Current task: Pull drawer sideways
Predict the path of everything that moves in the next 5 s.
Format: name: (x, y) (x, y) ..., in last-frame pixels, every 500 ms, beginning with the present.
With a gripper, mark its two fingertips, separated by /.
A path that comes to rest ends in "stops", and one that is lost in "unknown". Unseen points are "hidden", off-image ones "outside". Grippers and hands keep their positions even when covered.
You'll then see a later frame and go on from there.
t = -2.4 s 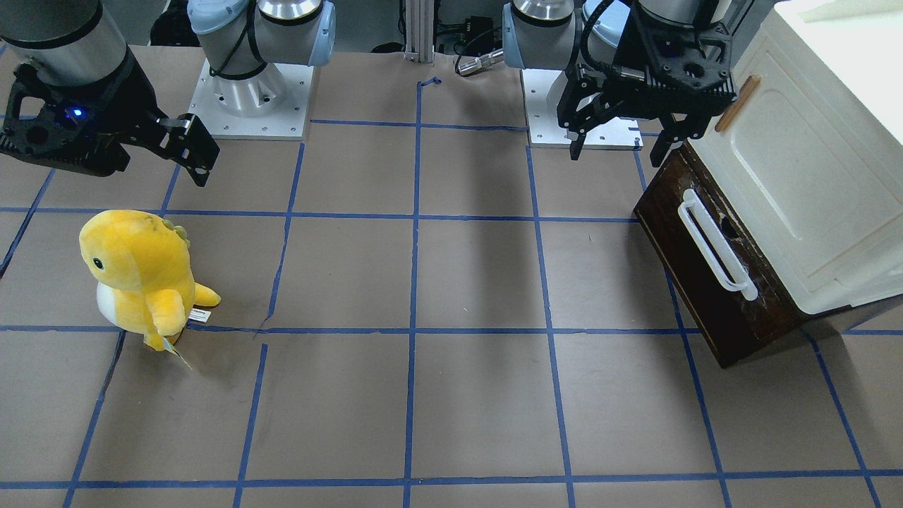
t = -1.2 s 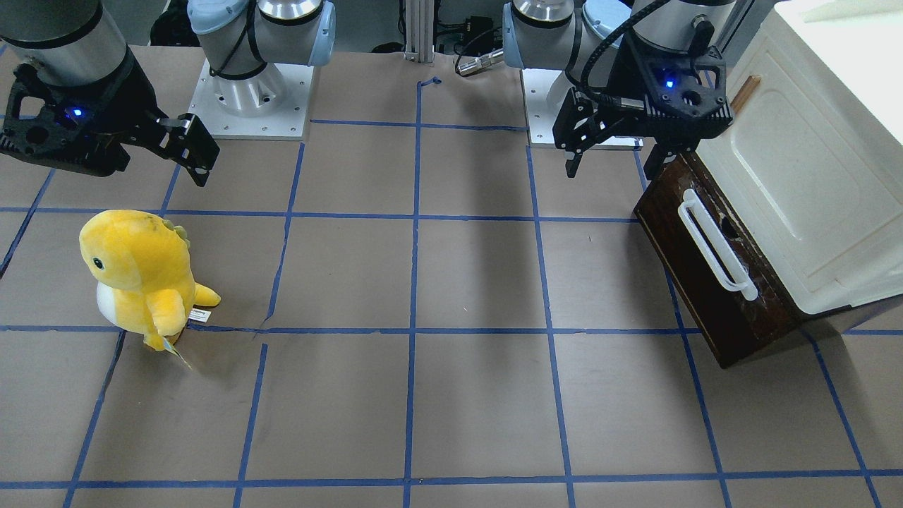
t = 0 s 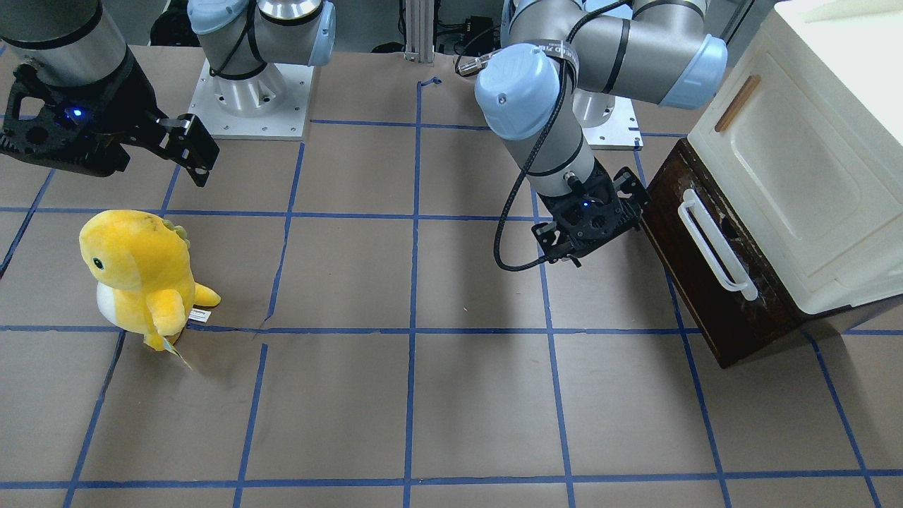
right gripper: (577, 262)/(643, 207) (643, 257)/(686, 213) (690, 252)/(715, 217) (697, 252)/(719, 222) (704, 251)/(723, 226) (708, 251)/(724, 230) (710, 251)/(724, 233) (711, 251)/(722, 236) (714, 250)/(724, 240) stops

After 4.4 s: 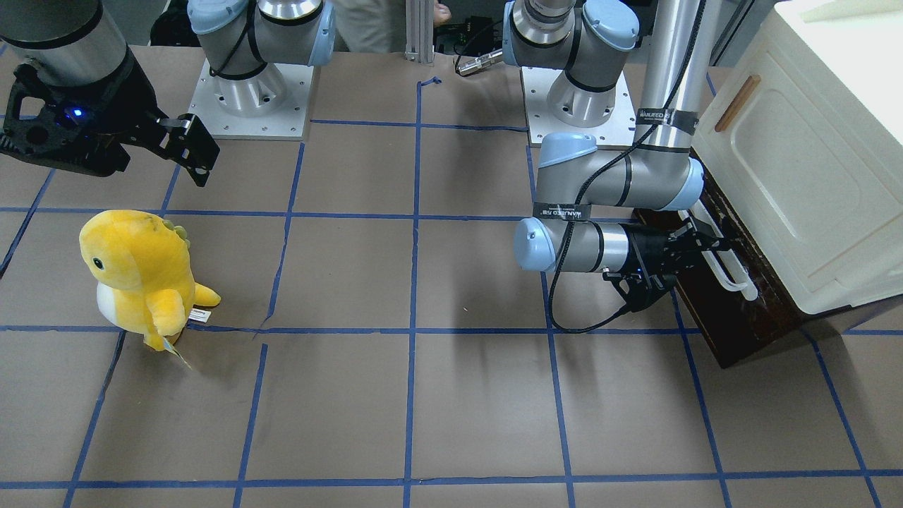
dark brown drawer with white handle: (773, 244) (773, 244) (773, 244) (773, 244) (772, 244) (768, 245) (761, 246) (754, 248) (747, 249) (741, 251) (731, 252)
right gripper: (717, 250)/(725, 243) (717, 251)/(724, 245) (717, 252)/(723, 247) (717, 253)/(722, 247) (715, 253)/(721, 248) (710, 255)/(715, 251) (702, 258)/(707, 254) (694, 261)/(699, 256) (685, 264)/(691, 259) (679, 266)/(684, 261) (667, 269)/(673, 264)

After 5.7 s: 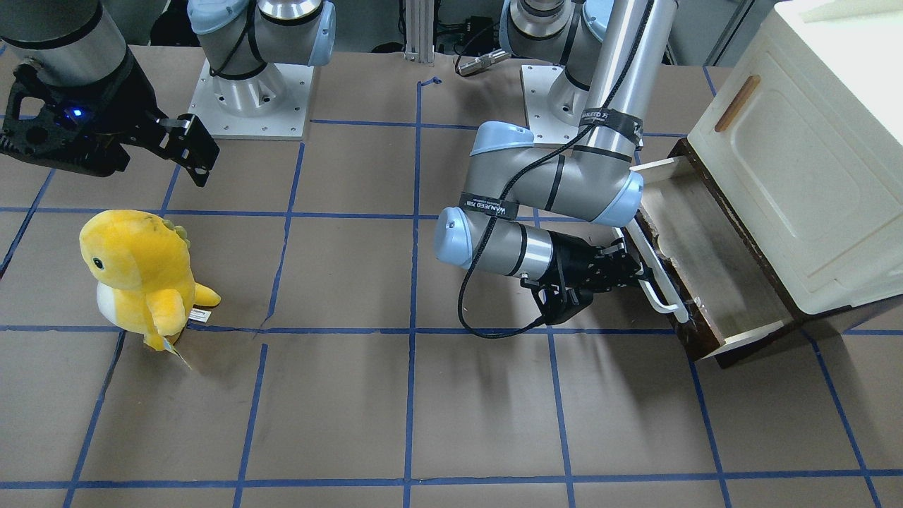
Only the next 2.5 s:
right gripper: (646, 275)/(652, 270) (645, 274)/(655, 264) (644, 273)/(659, 259) (639, 266)/(663, 250) (621, 236)/(668, 226) (603, 206)/(673, 203)

